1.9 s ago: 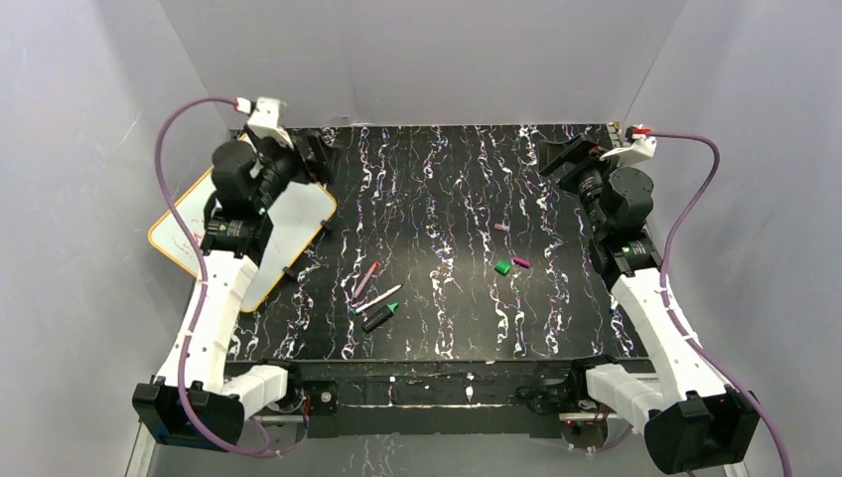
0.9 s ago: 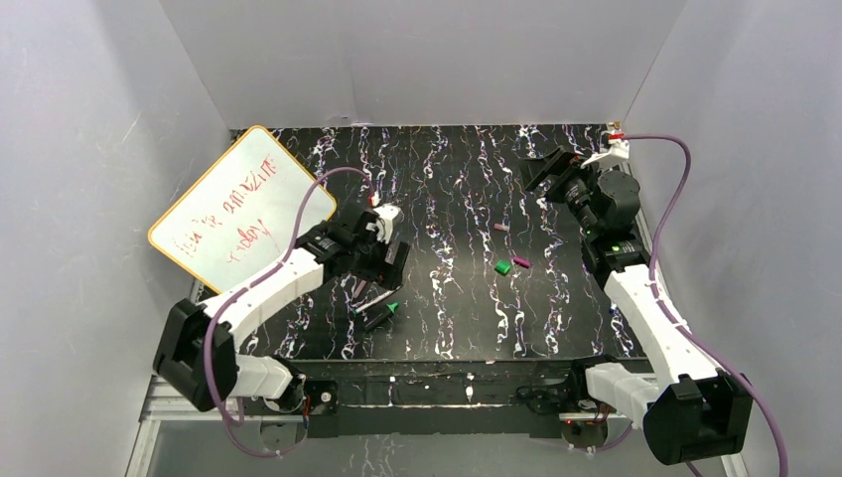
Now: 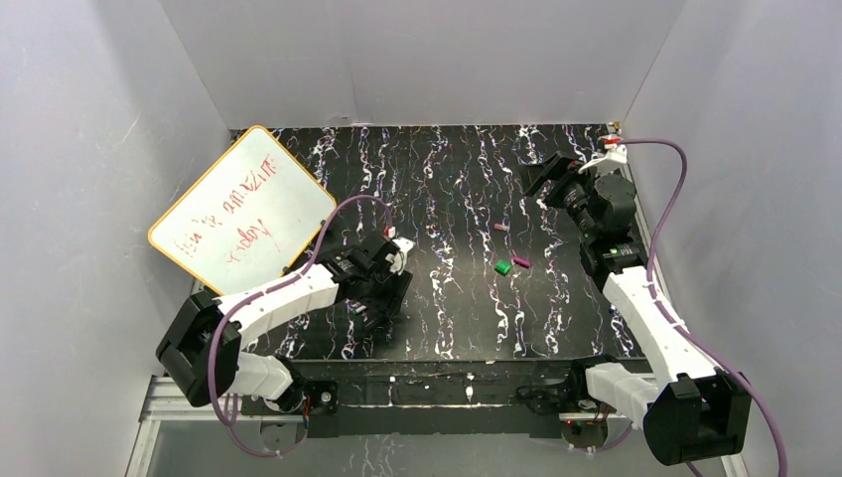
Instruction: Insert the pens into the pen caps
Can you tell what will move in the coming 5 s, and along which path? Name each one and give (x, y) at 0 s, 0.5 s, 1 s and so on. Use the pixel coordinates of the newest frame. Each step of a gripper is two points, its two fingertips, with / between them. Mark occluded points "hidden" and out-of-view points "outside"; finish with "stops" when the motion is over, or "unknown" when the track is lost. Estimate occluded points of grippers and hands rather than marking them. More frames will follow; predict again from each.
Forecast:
robot's left gripper: (384, 307)/(398, 313) (376, 315)/(390, 320) (378, 313)/(391, 318) (386, 310)/(393, 313) (424, 257)/(431, 260) (433, 217)/(440, 220) (432, 204)/(440, 206) (438, 199)/(446, 200) (440, 203)/(448, 204) (439, 204)/(447, 205) (417, 206)/(446, 214)
robot's right gripper: (520, 165)/(550, 172) (522, 164)/(552, 172) (522, 166)/(553, 174) (522, 166)/(553, 174) (517, 170)/(546, 177) (479, 203)/(495, 199) (451, 227)/(464, 216) (437, 234)/(450, 223) (434, 229)/(445, 219) (432, 226)/(437, 222) (431, 224)/(434, 222)

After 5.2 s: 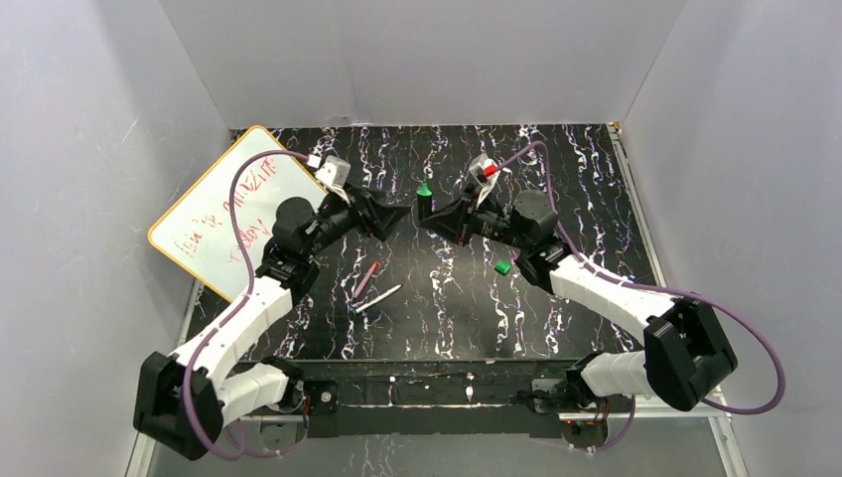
black highlighter with green tip: (425, 203) (419, 210) (424, 203) (420, 203) (410, 202) (397, 207) (392, 206) (389, 208) (386, 211) stops
robot's left gripper: (389, 195)/(410, 208) (408, 203)/(414, 215) (404, 208)/(407, 225) (403, 207)/(407, 223) (400, 205)/(407, 218) (401, 204)/(406, 215) (403, 208)/(406, 214) (404, 210)/(405, 215) (403, 210)/(405, 213) (403, 210)/(404, 212) (404, 217)/(405, 219)
robot's right gripper: (421, 220)/(423, 218) (415, 229)/(416, 225) (424, 217)/(425, 214) (417, 223)/(418, 220) (405, 220)/(406, 217) (393, 227)/(394, 224) (390, 224)/(391, 221) (389, 224)/(389, 221) (385, 230)/(386, 227) (384, 233)/(385, 225) (440, 210)/(466, 202)

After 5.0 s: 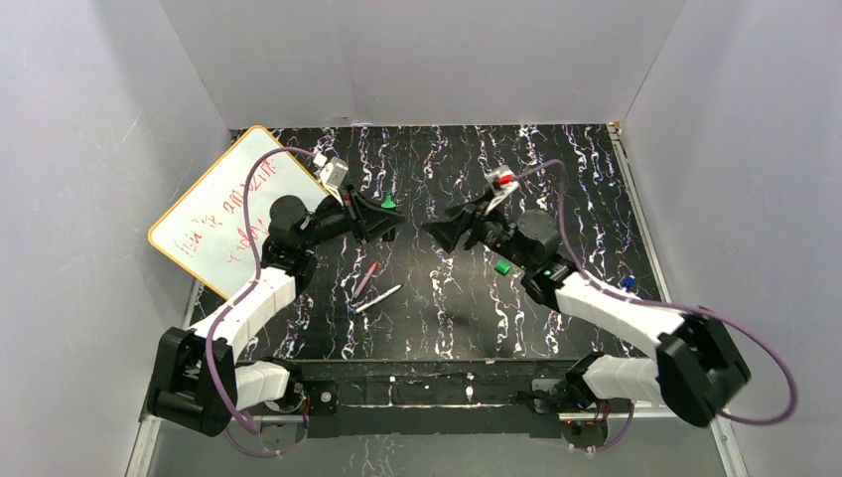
black highlighter with green tip: (388, 217) (389, 219) (388, 220) (393, 229) (397, 236) stops
robot's left gripper: (404, 215)/(405, 217) (403, 218)/(405, 220) (402, 219)/(404, 221) (409, 229)/(411, 231) (412, 237)/(414, 239) stops
robot's right gripper: (423, 223)/(444, 209) (497, 210)/(526, 225) (498, 227)/(503, 243) (501, 232)/(505, 264) (499, 251)/(501, 277) (509, 255)/(510, 280) (500, 255)/(501, 278) (496, 259)/(496, 278) (492, 263)/(493, 277) (491, 257)/(492, 276) (504, 245)/(506, 273)

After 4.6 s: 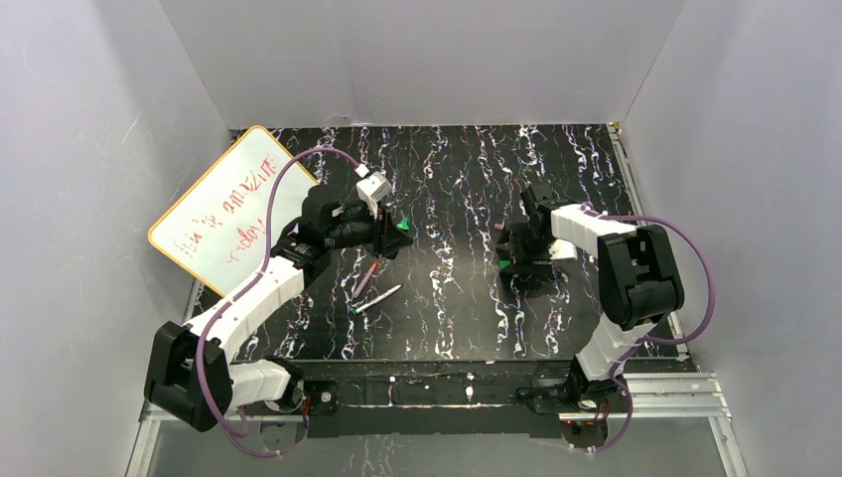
green highlighter cap: (505, 265) (506, 265) (507, 265) (507, 265) (498, 237) hidden (429, 166) (413, 181) (404, 193) (399, 202) (397, 207)
robot's right gripper: (501, 244)/(503, 273) (506, 251)/(508, 274) (504, 259)/(505, 273) (503, 262)/(504, 273) (506, 247)/(509, 257) (473, 175)/(480, 183) (422, 168)/(430, 171) (401, 188)/(409, 189) (395, 198)/(403, 198) (391, 206)/(399, 206) (390, 213)/(398, 212)

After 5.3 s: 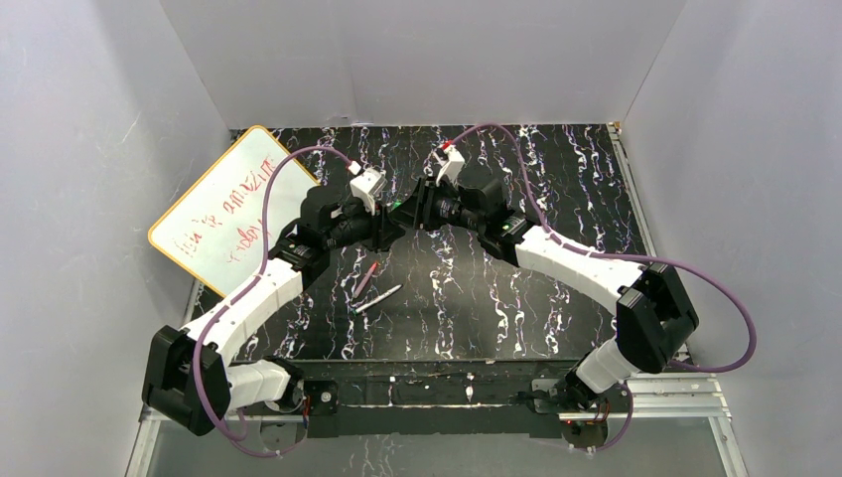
black highlighter with green tip: (389, 232) (390, 235) (400, 235) (404, 236) (406, 239) (405, 240) (405, 241) (403, 239) stops
green highlighter cap: (396, 209) hidden (408, 216) (410, 218) (412, 220) (410, 222) (410, 224) (408, 223) stops
robot's left gripper: (402, 228)/(405, 230) (402, 230)/(405, 232) (414, 234)/(416, 237) (421, 239)/(422, 242) (421, 240)/(422, 243) (421, 241)/(421, 244) (420, 242)/(421, 245) (419, 240)/(420, 243) (417, 241)/(418, 244) (414, 234)/(416, 237) (417, 233)/(418, 236)
robot's right gripper: (388, 215)/(398, 214) (388, 215)/(408, 214) (425, 209)/(438, 198) (417, 222)/(419, 204) (418, 219)/(419, 201) (407, 214)/(408, 197) (404, 217)/(405, 203) (403, 214)/(403, 209) (401, 217)/(401, 213) stops

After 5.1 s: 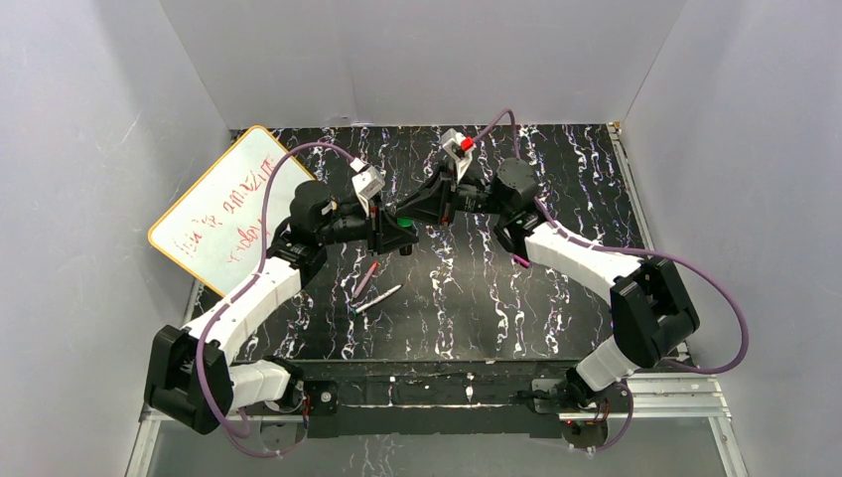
black highlighter with green tip: (405, 233) (402, 238) (397, 235) (396, 232) (396, 227) (396, 225) (394, 224) (392, 224) (389, 223) stops
green highlighter cap: (405, 217) (404, 223) (401, 221) (400, 217) (402, 211) (402, 208) (401, 207) (399, 206) (396, 206) stops
robot's left gripper: (417, 233)/(418, 236) (413, 240)/(414, 243) (410, 240)/(411, 243) (409, 234)/(410, 237) (409, 228)/(410, 231) (410, 223)/(411, 226) (410, 221)/(410, 224) (408, 220)/(409, 223) (405, 217)/(406, 220) stops

